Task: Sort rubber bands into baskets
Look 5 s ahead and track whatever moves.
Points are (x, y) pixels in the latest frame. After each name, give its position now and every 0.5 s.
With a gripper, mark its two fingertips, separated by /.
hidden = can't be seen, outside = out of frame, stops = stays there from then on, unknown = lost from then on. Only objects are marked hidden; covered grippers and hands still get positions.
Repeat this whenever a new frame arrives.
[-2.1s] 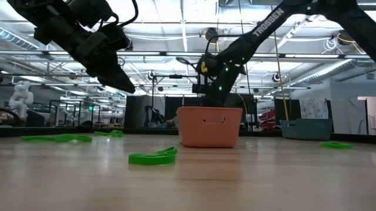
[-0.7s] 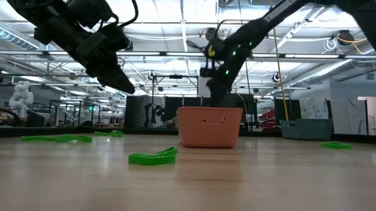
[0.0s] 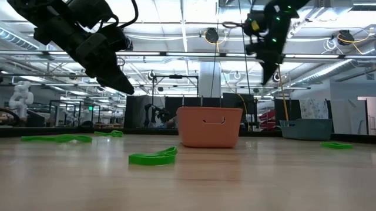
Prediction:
green rubber band: (264, 89) (285, 108) hidden hidden hidden hidden hidden hidden hidden hidden hidden
robot's right gripper: (261, 84)/(261, 84) (304, 112)/(304, 112) (313, 114)/(313, 114) (314, 111)/(316, 109) (288, 84)/(293, 86) (355, 57)/(353, 64) outside outside outside outside outside

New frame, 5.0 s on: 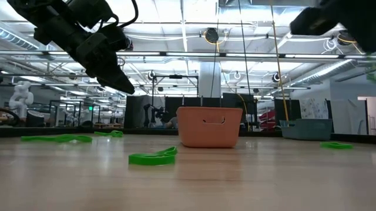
green rubber band: (370, 69) (346, 85) (322, 100) (298, 116) hidden hidden hidden hidden hidden hidden hidden
robot's left gripper: (133, 92)/(133, 89) (130, 83)/(129, 79) (116, 83)/(115, 79) (114, 62)/(113, 58) (115, 53)/(115, 49) (115, 53)/(115, 50) (112, 56)/(112, 53) (84, 91)/(83, 86) (85, 117)/(83, 114) (72, 143)/(70, 144) (67, 144)/(65, 143)
robot's right gripper: outside (297, 80)/(297, 80) (290, 91)/(290, 91) (303, 113)/(303, 113) (310, 120)/(310, 120) (309, 114)/(309, 111) (282, 102)/(286, 102) (219, 77)/(221, 80) (189, 31)/(187, 38) (185, 18)/(182, 25) (185, 18)/(182, 25)

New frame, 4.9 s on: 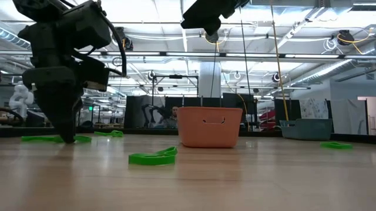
green rubber band: (73, 139) (79, 121) (109, 70) (118, 57) (121, 57) (124, 58) (181, 80) (234, 100) (262, 111) (290, 121) hidden
robot's left gripper: (69, 144)/(66, 143) (79, 127)/(79, 127) (110, 58)/(110, 58) (119, 47)/(118, 47) (117, 47)/(117, 47) (124, 51)/(120, 47) (124, 74)/(116, 69) (111, 97)/(107, 96) (111, 98)/(109, 100) stops
robot's right gripper: (185, 18)/(182, 25) (186, 24)/(184, 31) (176, 26)/(174, 33) (148, 26)/(145, 26) (123, 45)/(122, 40) (130, 63)/(130, 62) (169, 77)/(169, 77) (247, 96)/(247, 96) (288, 114)/(288, 114) (300, 119)/(300, 119) (296, 119)/(299, 118)

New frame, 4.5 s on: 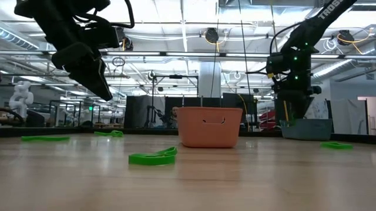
green rubber band: (117, 134) (117, 134) (117, 134) (117, 134) (117, 134) (118, 134) (125, 126) (139, 97) (147, 72) (148, 68) (154, 69)
robot's left gripper: (111, 99)/(109, 100) (110, 99)/(108, 100) (100, 104)/(98, 106) (103, 108)/(106, 112) (114, 119)/(120, 121) (110, 135)/(116, 138) (119, 136)/(119, 136) (140, 88)/(140, 88) (146, 67)/(146, 67) (147, 61)/(147, 61) (148, 64)/(148, 62)
robot's right gripper: (300, 119)/(300, 119) (296, 119)/(299, 118) (279, 102)/(283, 101) (235, 82)/(238, 85) (214, 66)/(216, 70) (216, 68)/(218, 72) (216, 68)/(218, 72) (201, 70)/(201, 74) (153, 51)/(155, 60) (148, 61)/(152, 70) (150, 66)/(150, 66)

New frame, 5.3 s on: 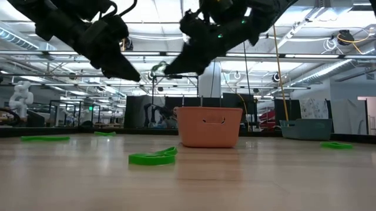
green rubber band: (159, 70) (266, 96) (297, 110) hidden hidden hidden hidden hidden hidden hidden hidden
green rubber band: (45, 138) (45, 138) (45, 138) (45, 138) (45, 138) (45, 138) (45, 138) (45, 138) (79, 110) (112, 81) (146, 53)
robot's left gripper: (140, 79)/(139, 75) (112, 107)/(111, 106) (114, 106)/(113, 105) (114, 106)/(113, 105) (114, 106)/(113, 105) (100, 114)/(101, 112) (78, 126)/(80, 126) (60, 141)/(62, 143) (69, 142)/(68, 142) (139, 64)/(139, 64) (153, 33)/(153, 33)
robot's right gripper: (161, 71)/(161, 71) (261, 92)/(261, 92) (299, 106)/(299, 106) (310, 118)/(312, 117) (305, 110)/(309, 108) (249, 93)/(253, 95) (225, 73)/(226, 77) (225, 71)/(227, 74) (213, 63)/(216, 67) (181, 80)/(183, 83) (144, 47)/(147, 53)

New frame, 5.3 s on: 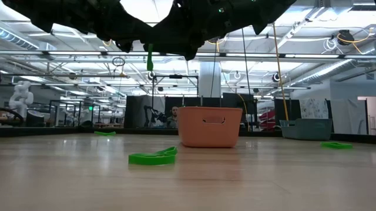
green rubber band: (150, 53) (150, 57) (211, 69) (237, 87) (262, 105) (288, 123) hidden hidden hidden hidden hidden
robot's left gripper: (155, 32)/(155, 32) (153, 41)/(152, 39) (143, 72)/(138, 69) (109, 102)/(106, 101) (107, 72)/(111, 73) (105, 77)/(108, 78) stops
robot's right gripper: (141, 39)/(144, 47) (146, 51)/(146, 51) (202, 69)/(202, 69) (277, 94)/(277, 94) (294, 119)/(294, 119) (297, 124)/(299, 123) (275, 111)/(279, 110) (223, 104)/(224, 105) (207, 137)/(207, 136) (207, 139)/(207, 138) (222, 106)/(222, 106)

